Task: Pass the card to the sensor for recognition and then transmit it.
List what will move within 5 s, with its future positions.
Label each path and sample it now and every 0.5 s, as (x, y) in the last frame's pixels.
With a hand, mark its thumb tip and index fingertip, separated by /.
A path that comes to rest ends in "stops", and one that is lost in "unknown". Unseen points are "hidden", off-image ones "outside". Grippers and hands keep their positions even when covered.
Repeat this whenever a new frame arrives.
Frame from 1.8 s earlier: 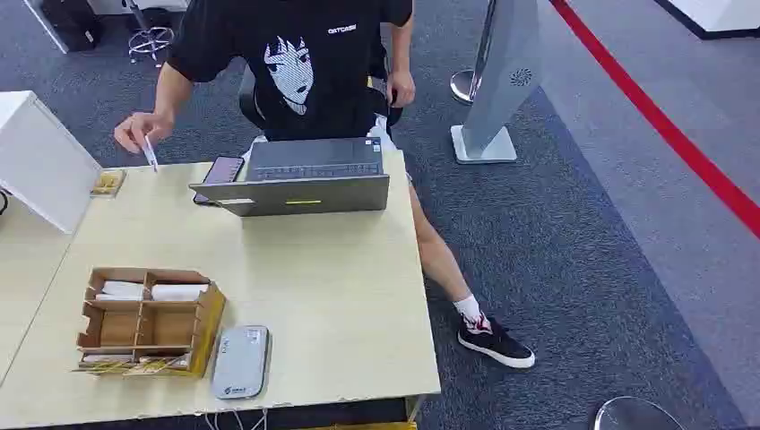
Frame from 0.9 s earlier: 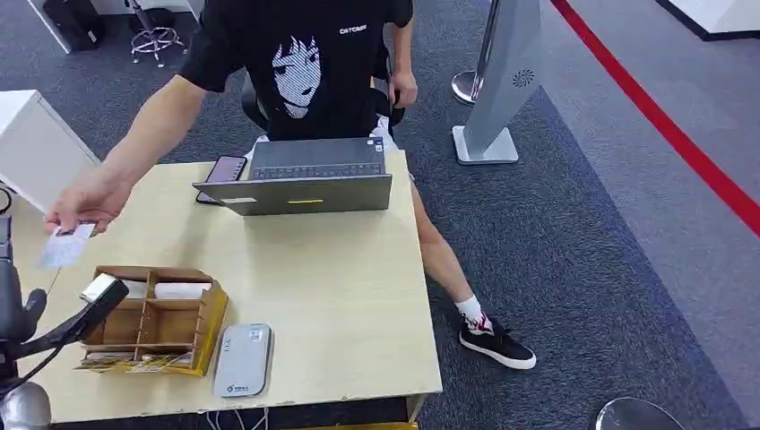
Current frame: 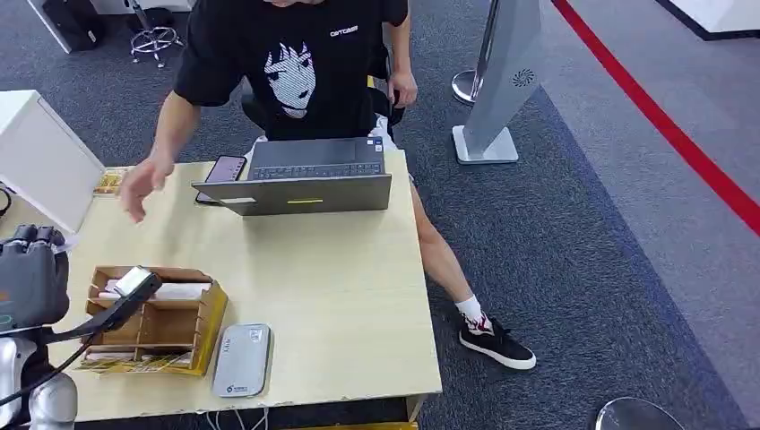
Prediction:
white ID card: (57, 247) (155, 282) (213, 323) (234, 337) (231, 334) (172, 306) (99, 275) (78, 224) (100, 173) (105, 178) (107, 184)
robot hand: (58, 252)/(53, 241) (149, 285)/(146, 276) (215, 325)/(212, 315) (245, 347)/(243, 336) (246, 351)/(244, 341) (175, 315)/(173, 305) (97, 281)/(92, 271) (73, 274)/(53, 237) (99, 289)/(64, 218) (138, 313)/(116, 244) (167, 360)/(161, 291)
human hand on the left: (158, 186)/(138, 220) (209, 167)/(181, 201) (213, 162)/(190, 195) (210, 160)/(191, 194) (205, 160)/(188, 193) (184, 162)/(175, 187) (117, 207)/(122, 232) (78, 210)/(80, 226) (95, 160)/(82, 161) (113, 168)/(100, 170) (116, 178)/(104, 178)

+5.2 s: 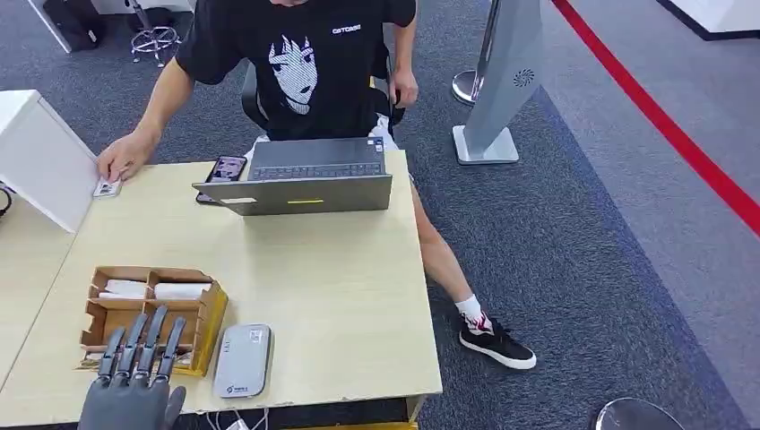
white ID card: (108, 184) (107, 183) (131, 186) (130, 186) (129, 186) (129, 186) (129, 186) (129, 186) (129, 186) (129, 186) hidden
yellow printed card: (150, 365) (150, 365) (150, 365) (150, 365) (150, 365) (149, 365) (148, 365) (144, 358) (127, 322) (109, 286) (64, 255)
robot hand: (179, 388)/(180, 318) (158, 393)/(159, 324) (108, 418)/(96, 344) (105, 420)/(95, 348) (118, 401)/(113, 330) (148, 386)/(148, 328) (147, 377)/(150, 345) (142, 363)/(146, 352) (122, 331)/(125, 321) (101, 299)/(103, 289) (55, 272)/(56, 263)
human hand on the left: (113, 178)/(105, 178) (110, 172)/(102, 172) (137, 182)/(128, 182) (152, 176)/(146, 183) (160, 184)/(156, 193) (163, 184)/(158, 194) (163, 185)/(159, 194) (163, 185)/(157, 195) (160, 184)/(143, 199) (156, 183)/(129, 202) (45, 247)/(58, 257)

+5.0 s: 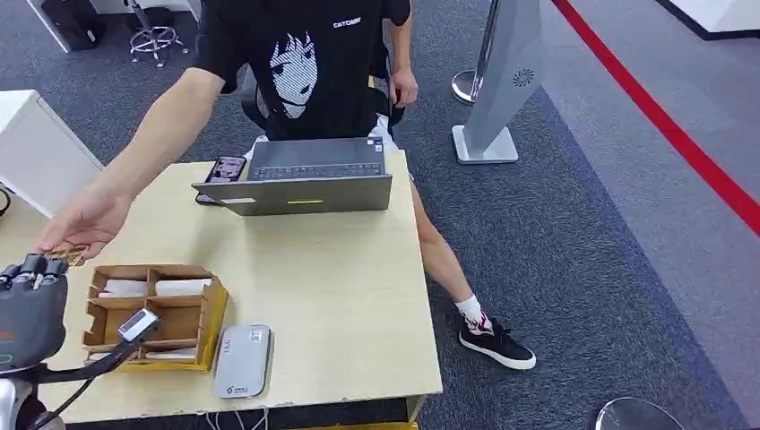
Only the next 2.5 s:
yellow printed card: (64, 255) (110, 200) (160, 188) (156, 187) (151, 186) (147, 185)
robot hand: (55, 272)/(56, 263) (46, 282)/(27, 222) (2, 330)/(0, 291) outside outside outside
human hand on the left: (45, 247)/(58, 257) (110, 191)/(97, 196) (164, 182)/(156, 185) (170, 178)/(160, 182) (176, 173)/(164, 179) (180, 170)/(167, 177)

